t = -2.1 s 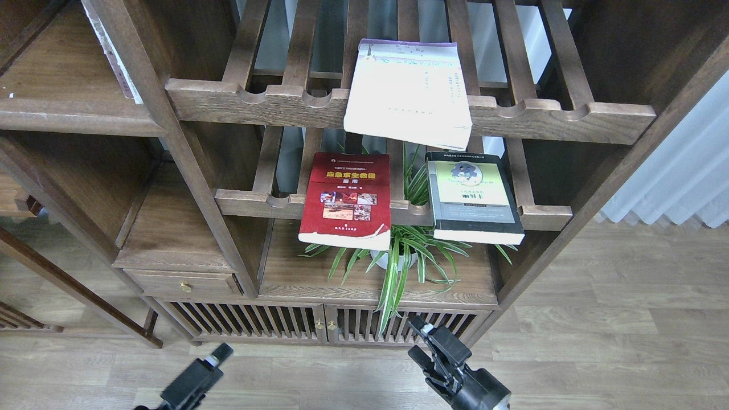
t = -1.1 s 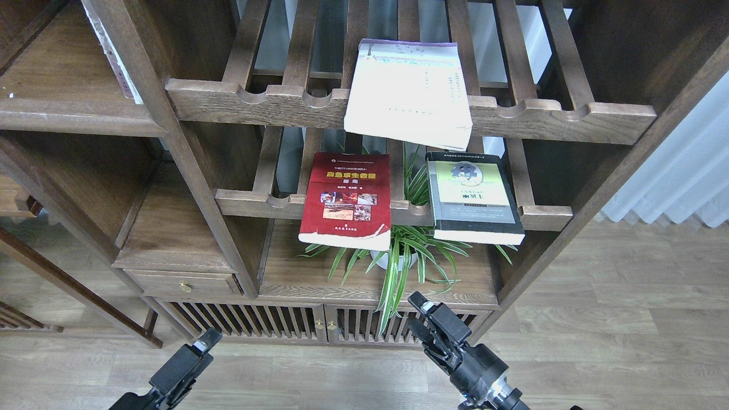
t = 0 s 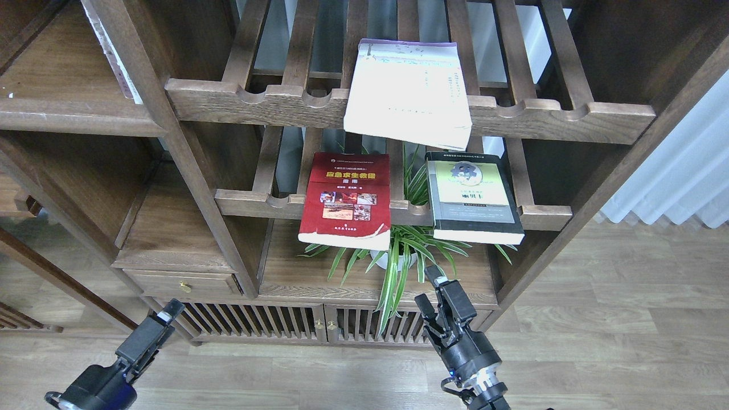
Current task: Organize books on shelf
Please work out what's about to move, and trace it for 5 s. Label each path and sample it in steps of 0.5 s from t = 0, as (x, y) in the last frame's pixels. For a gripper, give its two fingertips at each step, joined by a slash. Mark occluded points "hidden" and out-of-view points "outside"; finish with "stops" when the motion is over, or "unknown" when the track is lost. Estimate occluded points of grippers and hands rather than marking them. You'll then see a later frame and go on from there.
green and black book: (474, 198) (474, 195) (475, 189) (474, 191) (474, 191) (473, 191) (473, 194) (483, 224) (488, 280) (446, 320) (373, 317)
robot's left gripper: (160, 293)/(205, 326) (144, 277)/(191, 308) (139, 269)/(186, 300) (141, 268)/(189, 299) (135, 264)/(183, 295) (130, 261)/(179, 292) (125, 258)/(175, 288) (135, 263)/(183, 295) (166, 287)/(208, 323) (198, 314)/(236, 351) (236, 326)/(276, 358)
robot's right gripper: (447, 278)/(404, 294) (485, 248)/(440, 257) (489, 227)/(443, 236) (494, 223)/(448, 233) (488, 213)/(458, 217) (476, 215)/(473, 215) (473, 223)/(471, 223) (489, 285)/(486, 285) (509, 338)/(506, 338) (444, 346)/(442, 347) (392, 341)/(389, 343)

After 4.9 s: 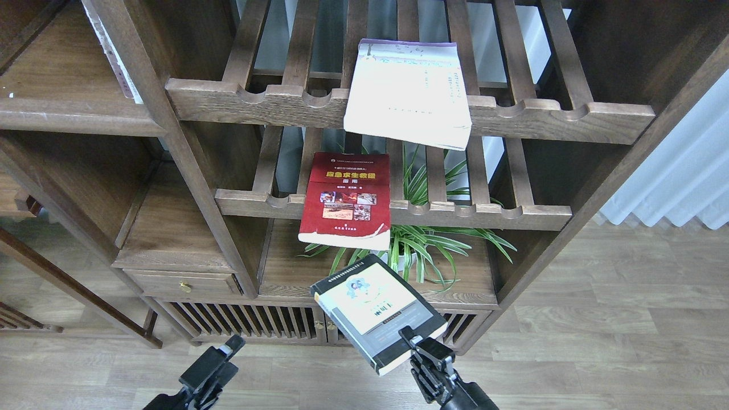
green and black book: (378, 313) (347, 335) (344, 349) (339, 354) (336, 352) (265, 347) (160, 331) (74, 274) (5, 201) (3, 88) (7, 18)
robot's left gripper: (229, 332)/(268, 366) (258, 324)/(297, 352) (288, 322)/(317, 343) (313, 338)/(320, 343) (313, 335)/(315, 336) (238, 325)/(240, 326) (144, 307)/(146, 309) (25, 246)/(27, 247) outside outside outside
robot's right gripper: (400, 337)/(397, 338) (376, 356)/(373, 359) (371, 375)/(368, 378) (371, 381)/(367, 384) (384, 376)/(358, 400) (396, 357)/(360, 392) (391, 352)/(356, 387) (392, 350)/(357, 385) (395, 353)/(360, 389) stops

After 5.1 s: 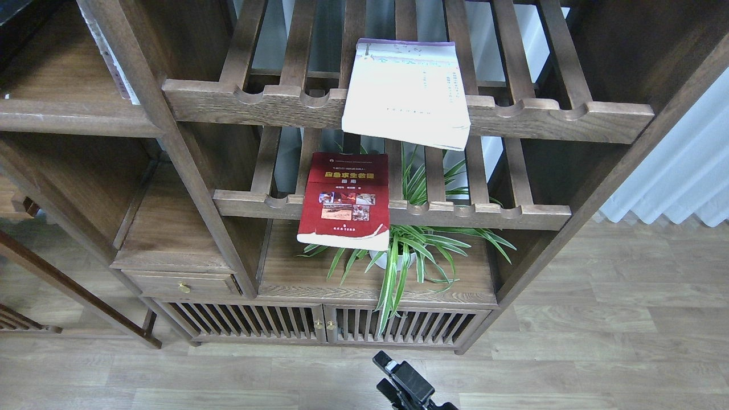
green and black book: (8, 11) (16, 5) (39, 14) (60, 30) (78, 43) stops
robot's left gripper: outside outside outside outside outside outside outside outside/(45, 164) outside/(55, 216) outside/(56, 230) outside/(55, 233)
robot's right gripper: (396, 356)/(361, 391) (397, 355)/(361, 390) (399, 352)/(362, 386) (398, 349)/(362, 383) (401, 347)/(364, 379) (401, 342)/(364, 374) (406, 329)/(367, 356) (423, 308)/(382, 328) (475, 256)/(431, 276) (494, 192)/(445, 211) (478, 178)/(427, 206)

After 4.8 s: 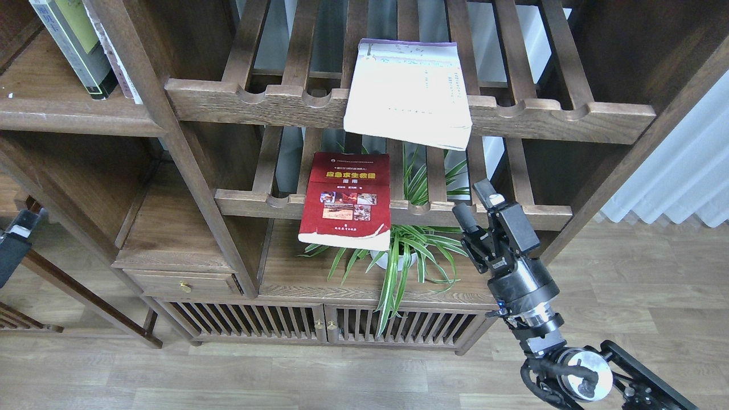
white book: (409, 93) (409, 93) (409, 93) (409, 93) (409, 93) (409, 91) (412, 77) (428, 83) (481, 132) (523, 189) (543, 237)
robot's left gripper: outside/(55, 233) outside/(54, 234) outside/(49, 234) outside/(46, 235) outside/(47, 233) outside/(45, 231) outside/(42, 231) outside/(50, 238) outside/(61, 246) (39, 219)/(97, 253) (74, 208)/(128, 243)
robot's right gripper: (483, 182)/(432, 207) (469, 154)/(416, 186) (439, 129)/(380, 168) (438, 110)/(377, 151) (421, 99)/(362, 137) (427, 92)/(376, 121) (417, 101)/(414, 103) (448, 135)/(444, 137) (483, 202)/(480, 203) (531, 250)/(527, 251) (562, 291)/(560, 292)

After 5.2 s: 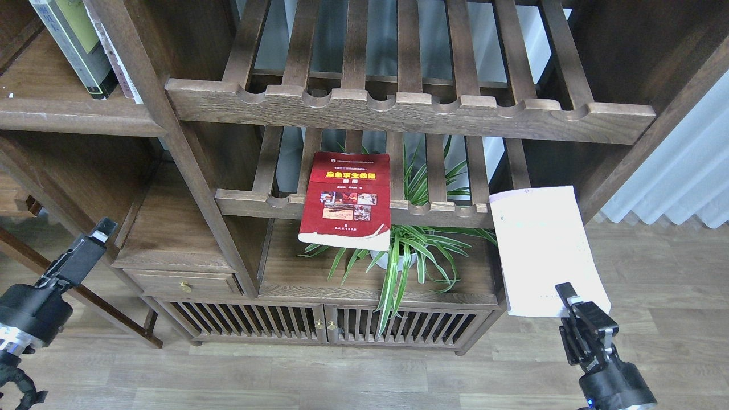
white book: (547, 252) (547, 267) (512, 291) (425, 294) (373, 309) (336, 325) (336, 332) (335, 333) (332, 335) (320, 326) (205, 312)
robot's left gripper: (79, 207)/(131, 242) (90, 218)/(141, 252) (134, 243)/(180, 277) (181, 293)/(225, 323) (228, 312)/(270, 342) (265, 314)/(304, 342) (287, 299)/(321, 322) (319, 304)/(322, 306) (315, 314)/(318, 316) (303, 300)/(305, 302) (180, 306)/(183, 307)
robot's right gripper: (562, 292)/(559, 293) (565, 315)/(562, 316) (528, 332)/(526, 332) (440, 315)/(438, 316) (387, 329)/(385, 330) (360, 342)/(358, 344) (361, 349)/(359, 351) (363, 354)/(361, 356) (365, 347)/(363, 349) (390, 337)/(357, 371) (393, 333)/(360, 366)

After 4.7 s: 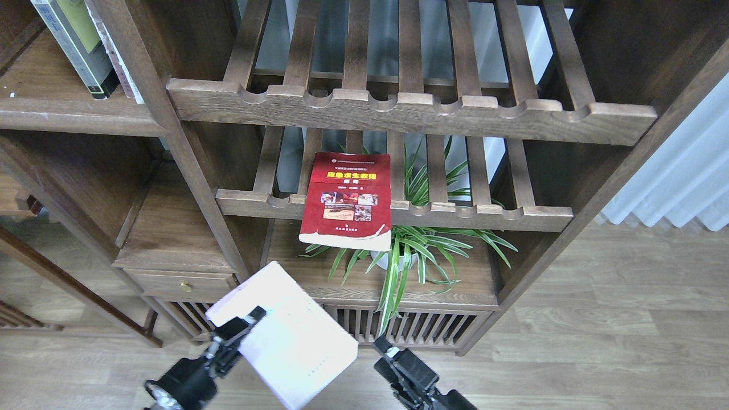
white book: (281, 335) (151, 296) (58, 245) (15, 186) (4, 95) (3, 40) (2, 29) (7, 9) (18, 4) (37, 5) (53, 13)
robot's left gripper: (271, 310)/(273, 311) (122, 281)/(125, 282) (3, 205)/(7, 207) outside outside outside outside outside outside outside outside
robot's right gripper: (393, 337)/(360, 370) (392, 331)/(358, 364) (394, 331)/(361, 364) (394, 330)/(360, 361) (392, 330)/(359, 362) (397, 323)/(363, 354) (395, 320)/(361, 350) (394, 313)/(359, 342) (390, 306)/(354, 335) (392, 299)/(355, 328) (394, 289)/(356, 316)

